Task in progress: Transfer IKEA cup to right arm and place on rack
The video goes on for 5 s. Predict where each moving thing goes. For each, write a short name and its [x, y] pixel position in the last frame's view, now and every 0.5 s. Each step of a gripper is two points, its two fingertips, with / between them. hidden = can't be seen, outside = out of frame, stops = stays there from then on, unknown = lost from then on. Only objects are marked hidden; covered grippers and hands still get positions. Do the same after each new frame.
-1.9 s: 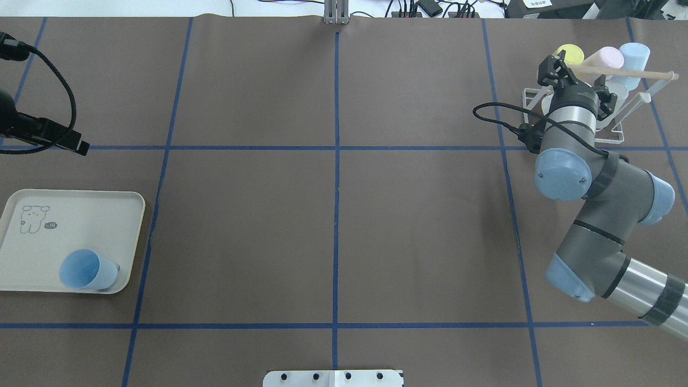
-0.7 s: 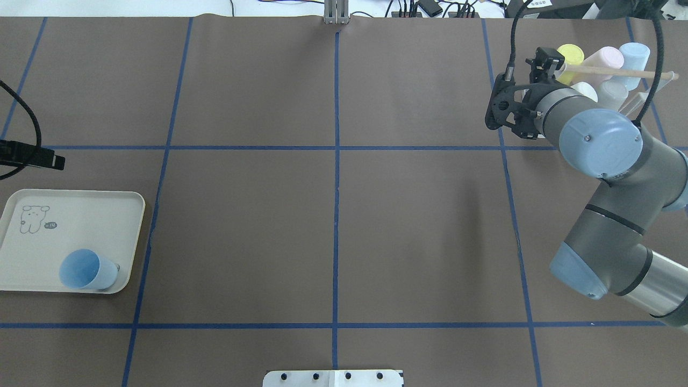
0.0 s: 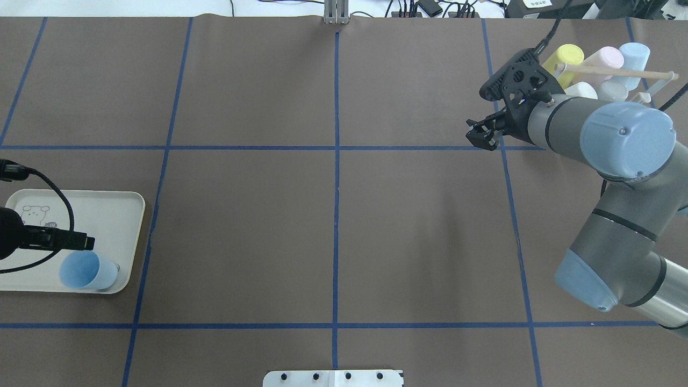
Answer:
light blue plastic cup: [89, 270] [89, 270] [89, 270] [90, 270] [92, 268] [87, 253] [130, 222] [177, 201] [232, 200] [276, 203] [292, 213]
robot's left gripper: [46, 238]/[90, 242] [36, 260]/[81, 264] [36, 263]/[80, 266] [54, 265]/[77, 267] [68, 265]/[69, 265] [58, 251]/[59, 251] [84, 219]/[85, 219] [160, 191]/[161, 190] [227, 193]/[228, 193] [249, 203]/[250, 203] [267, 212]/[267, 212]
robot's right gripper: [470, 124]/[505, 91] [458, 135]/[494, 105] [458, 138]/[493, 107] [457, 139]/[492, 109] [456, 140]/[491, 109] [447, 145]/[481, 114] [404, 162]/[434, 130] [348, 198]/[376, 162] [322, 231]/[347, 194] [314, 247]/[337, 205] [309, 252]/[331, 208]

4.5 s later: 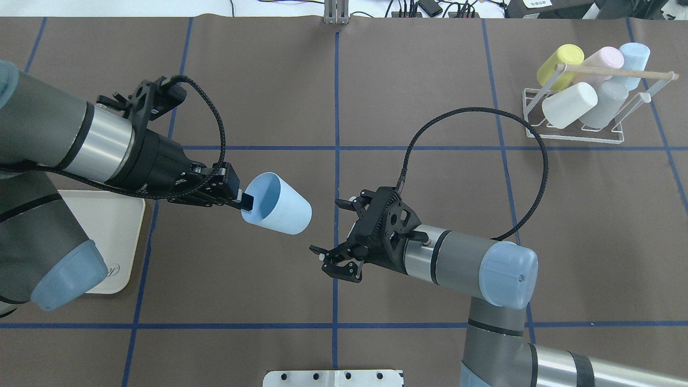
light blue plastic cup: [276, 203] [292, 213] [300, 220] [299, 226] [298, 230] [298, 231] [299, 232] [299, 231] [298, 232] [305, 224] [329, 196]
robot's left gripper: [249, 203]/[250, 203] [267, 212]/[267, 212] [274, 219]/[275, 219] [275, 222]/[276, 222] [273, 233]/[273, 233] [272, 233]/[273, 233] [273, 232]/[274, 232] [274, 232]/[274, 232] [273, 230]/[275, 230] [250, 212]/[275, 208] [211, 182]/[246, 169]
robot's right gripper: [314, 247]/[336, 205] [309, 252]/[331, 208] [308, 253]/[329, 208] [307, 258]/[327, 211] [306, 259]/[326, 212] [304, 262]/[324, 214] [302, 268]/[322, 219] [301, 264]/[318, 222] [301, 259]/[315, 224] [306, 253]/[320, 219] [327, 222]/[341, 190]

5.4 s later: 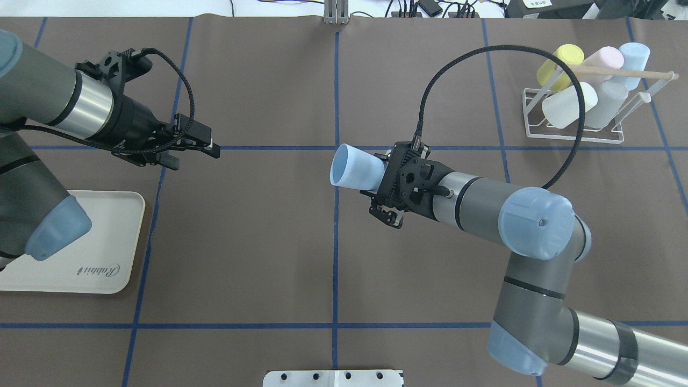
light blue plastic cup: [358, 169] [422, 133] [536, 90] [639, 64] [670, 70] [666, 77] [662, 83] [661, 85] [661, 87] [659, 89] [655, 90]
robot's left gripper: [179, 163]/[217, 153] [75, 124]/[123, 132] outside/[41, 122] outside/[37, 123] outside/[41, 126] stops
robot's right gripper: [363, 192]/[376, 160] [434, 151]/[439, 116] [568, 91]/[556, 56] [687, 57]/[656, 32] outside outside/[685, 42] outside/[668, 53] outside/[666, 59] outside/[663, 63] outside/[661, 67] [685, 82]/[654, 69]

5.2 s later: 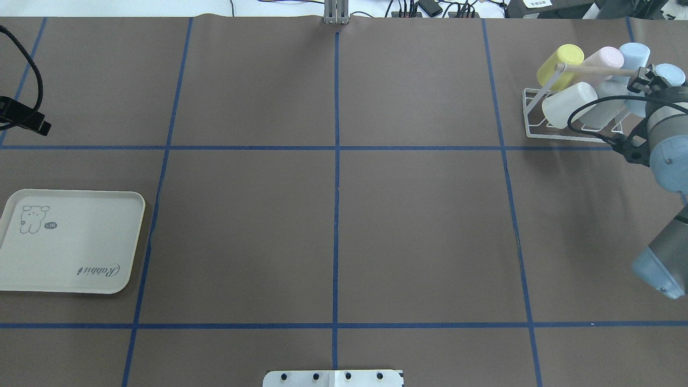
light blue plastic cup: [654, 90] [648, 95] [642, 100] [636, 104] stops
robot's left gripper: outside/[43, 129] outside/[44, 129] outside/[44, 129] outside/[44, 129] outside/[44, 129] outside/[44, 129] outside/[8, 107] outside outside outside outside
robot's right gripper: [680, 82]/[650, 69] [671, 82]/[641, 70] [669, 82]/[639, 70] [673, 84]/[634, 68] [669, 77]/[627, 59] [684, 59]/[650, 31] outside outside outside outside outside

